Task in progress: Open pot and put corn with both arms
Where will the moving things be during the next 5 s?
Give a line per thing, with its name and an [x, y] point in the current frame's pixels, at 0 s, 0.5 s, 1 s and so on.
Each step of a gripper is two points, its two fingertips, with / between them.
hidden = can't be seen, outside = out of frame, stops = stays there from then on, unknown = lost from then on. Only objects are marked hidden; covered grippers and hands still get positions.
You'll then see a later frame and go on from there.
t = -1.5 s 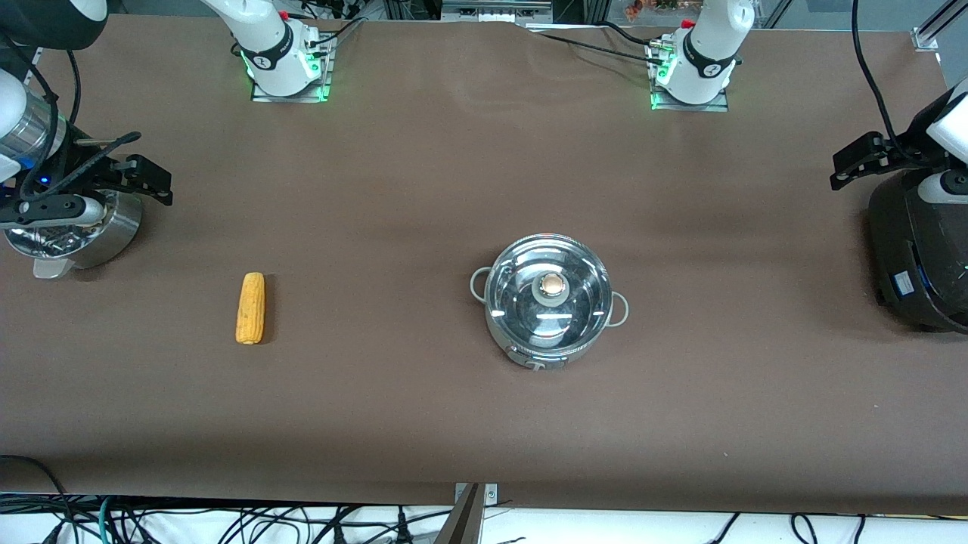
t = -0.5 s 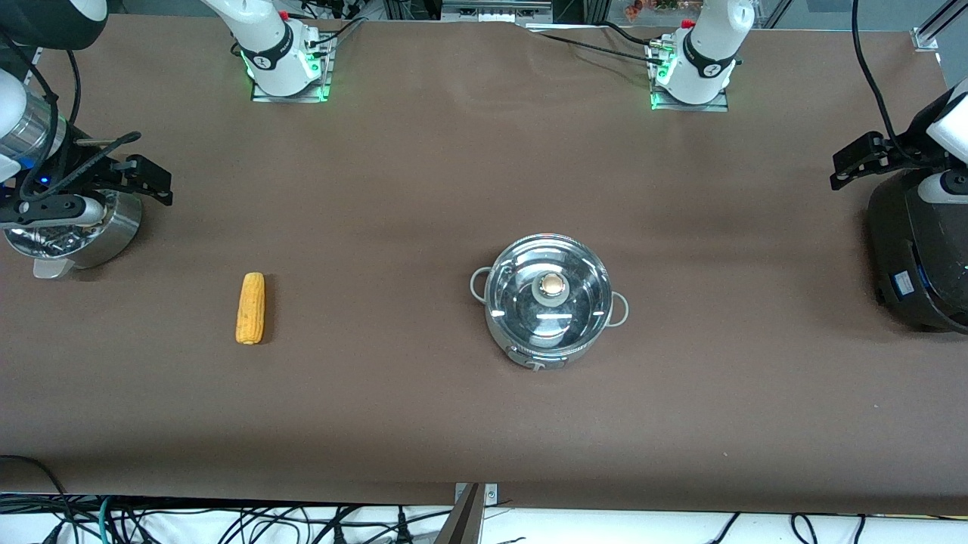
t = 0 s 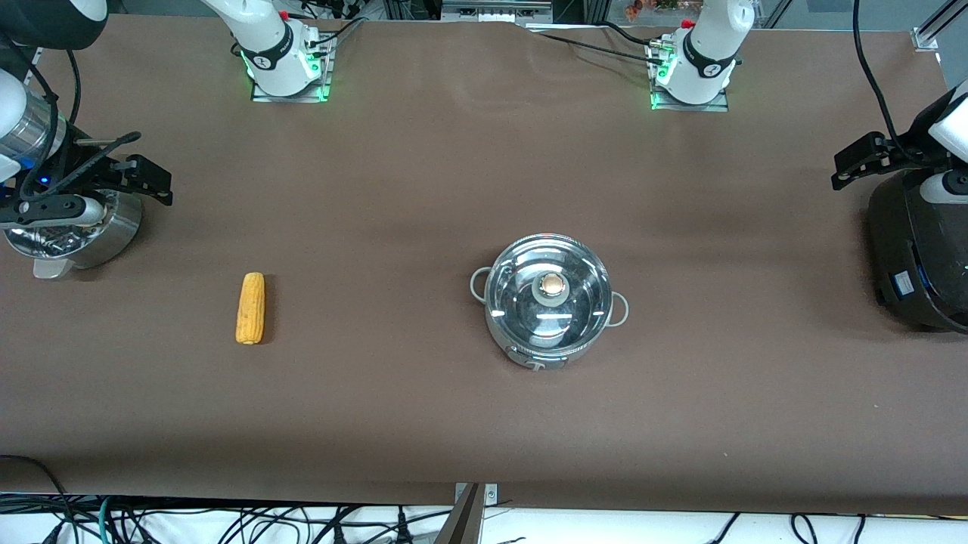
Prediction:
robot's left gripper: [836, 183]/[903, 184] [836, 183]/[903, 184] [836, 183]/[903, 184] [836, 183]/[903, 184] [836, 183]/[903, 184] [836, 183]/[903, 184] [835, 183]/[902, 184] [811, 217]/[873, 218] [709, 232]/[764, 230] [608, 247]/[659, 237] [531, 270]/[579, 261]
robot's right gripper: [105, 203]/[166, 200] [105, 203]/[166, 200] [105, 203]/[166, 200] [105, 203]/[166, 200] [104, 203]/[166, 200] [104, 204]/[165, 200] [104, 204]/[165, 200] [103, 205]/[165, 201] [103, 205]/[164, 201] [132, 244]/[188, 240] [173, 305]/[223, 301]

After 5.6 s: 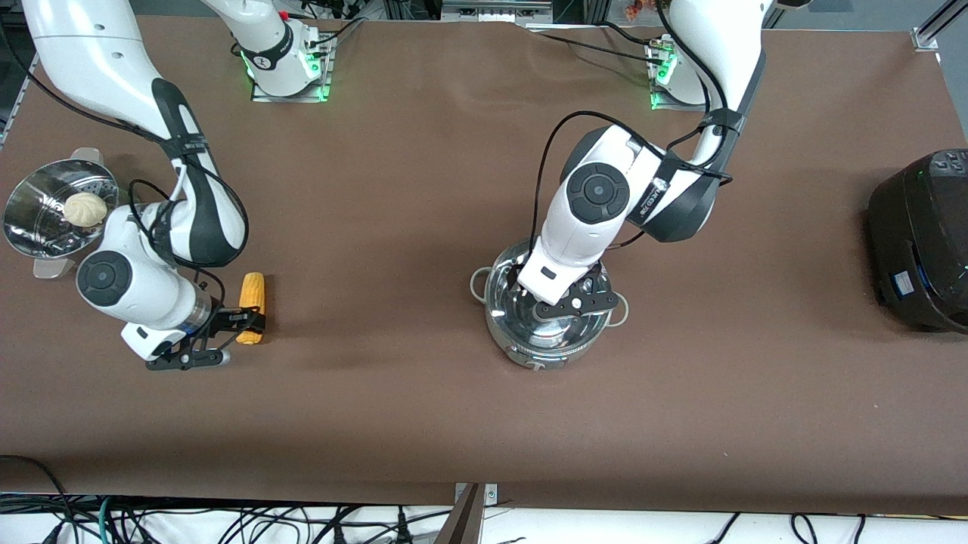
yellow corn cob: [251, 308] [251, 308] [251, 308] [252, 306] [240, 298] [254, 267] [346, 237] [442, 227] [472, 246] [503, 265] [529, 283]
glass pot lid with knob: [549, 292] [549, 292] [549, 292] [558, 278] [627, 273] [729, 282] [765, 285] [750, 283] [747, 284] stops
robot's left gripper: [523, 289]/[569, 283] [518, 288]/[562, 283] [537, 288]/[561, 286] [541, 278]/[566, 276] [609, 258]/[637, 259] [732, 275]/[757, 279] [763, 278]/[787, 283] [747, 277]/[768, 281] stops
robot's right gripper: [214, 332]/[257, 329] [231, 323]/[272, 320] [227, 319]/[264, 315] [241, 316]/[259, 314] [232, 312]/[247, 310] [239, 279]/[255, 277] [341, 246]/[358, 244] [440, 241]/[458, 239] [499, 265]/[515, 263] [523, 277]/[539, 275] [519, 290]/[535, 288]

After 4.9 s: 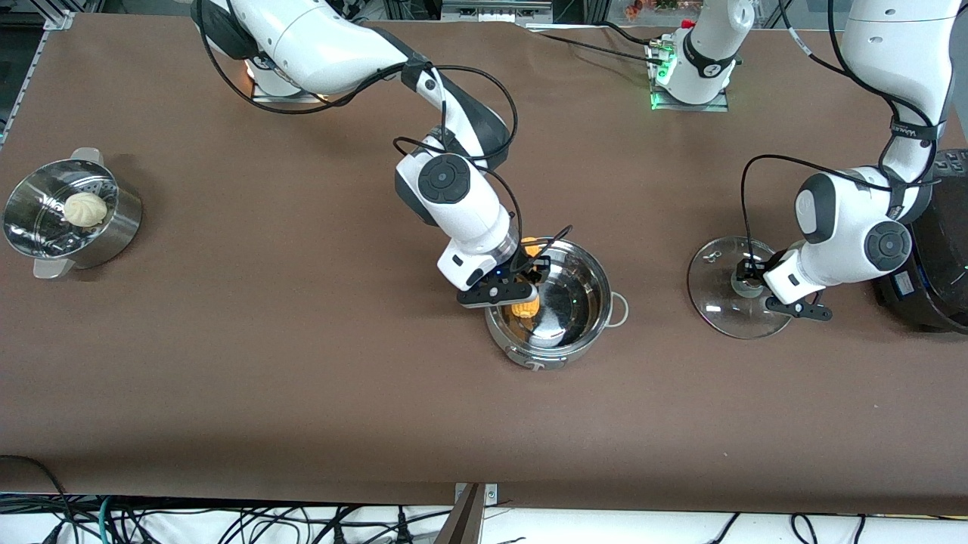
yellow corn cob: [528, 281] [536, 289] [544, 297] [552, 304] stops
robot's left gripper: [741, 277]/[763, 281] [742, 276]/[783, 284] [750, 259]/[793, 267] [757, 256]/[800, 265] [765, 258]/[810, 266] [810, 237]/[862, 246] [855, 183]/[918, 186] [868, 170]/[934, 173] [867, 164]/[932, 166] [863, 159]/[927, 158] [857, 157]/[921, 157]
robot's right gripper: [519, 288]/[534, 287] [516, 296]/[538, 294] [508, 296]/[545, 293] [495, 294]/[539, 289] [439, 272]/[490, 263] [299, 233]/[359, 232] [173, 243]/[234, 244] [92, 221]/[151, 224] [95, 184]/[155, 187] [108, 188]/[168, 186] [119, 193]/[179, 190]

